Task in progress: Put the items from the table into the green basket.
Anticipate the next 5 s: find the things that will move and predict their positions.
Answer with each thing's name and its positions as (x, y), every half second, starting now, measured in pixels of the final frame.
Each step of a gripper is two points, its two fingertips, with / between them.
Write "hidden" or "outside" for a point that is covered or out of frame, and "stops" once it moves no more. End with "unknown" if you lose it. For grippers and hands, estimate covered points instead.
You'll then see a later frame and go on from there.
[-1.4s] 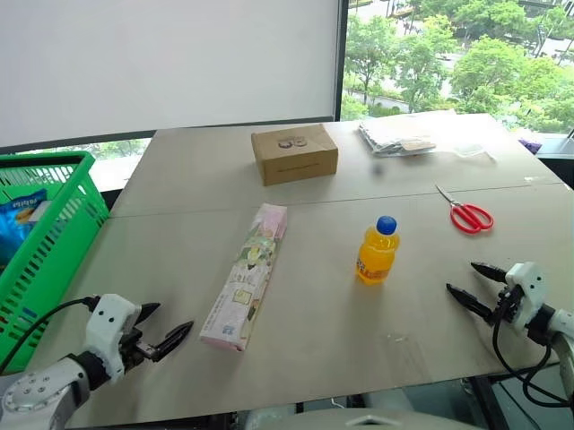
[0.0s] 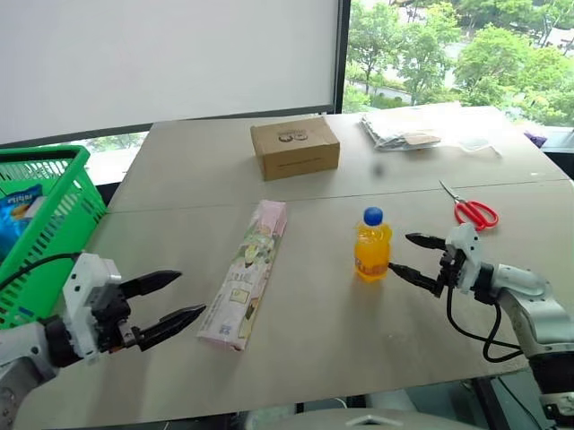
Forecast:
orange drink bottle with blue cap: (372, 246) (341, 240) (329, 236) (329, 227) (318, 220) (297, 199) (272, 187) (275, 187) (110, 118) hidden hidden
left gripper: (182, 273)/(206, 305) (193, 265)/(215, 305) (199, 262)/(220, 304) (204, 258)/(225, 296) (215, 240)/(239, 272) (235, 214)/(258, 236) (244, 177)/(262, 175) (253, 166)/(271, 161) (107, 99)/(130, 104) outside outside
right gripper: (405, 236)/(388, 264) (387, 228)/(373, 259) (362, 220)/(344, 250) (350, 214)/(327, 238) (337, 211)/(313, 234) (318, 194)/(291, 220) (300, 183)/(271, 217) (303, 186)/(270, 221) (309, 189)/(293, 230) (303, 185)/(293, 228) (308, 190)/(296, 232)

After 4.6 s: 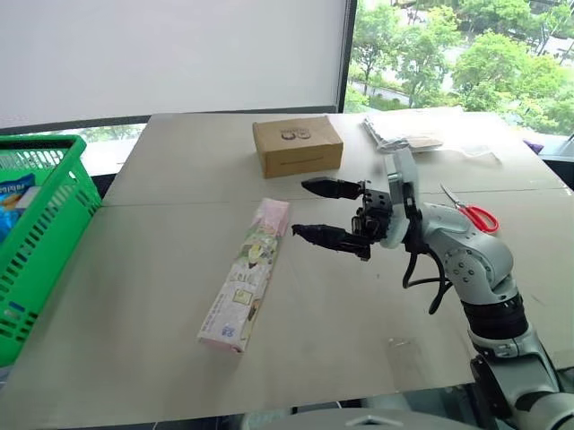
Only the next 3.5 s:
long pink package: (248, 273) (251, 273) (249, 273) (255, 275) (258, 277) (151, 226) (4, 193) hidden
left gripper: outside outside (230, 214)/(264, 219) (248, 242)/(277, 246) (266, 247)/(278, 269) (167, 196)/(178, 225) (16, 159)/(37, 194) outside
right gripper: (301, 184)/(291, 228) (309, 192)/(297, 233) (320, 202)/(306, 240) (353, 228)/(335, 261) (352, 228)/(335, 261) (335, 223)/(322, 260) (307, 200)/(299, 244) (300, 189)/(292, 235)

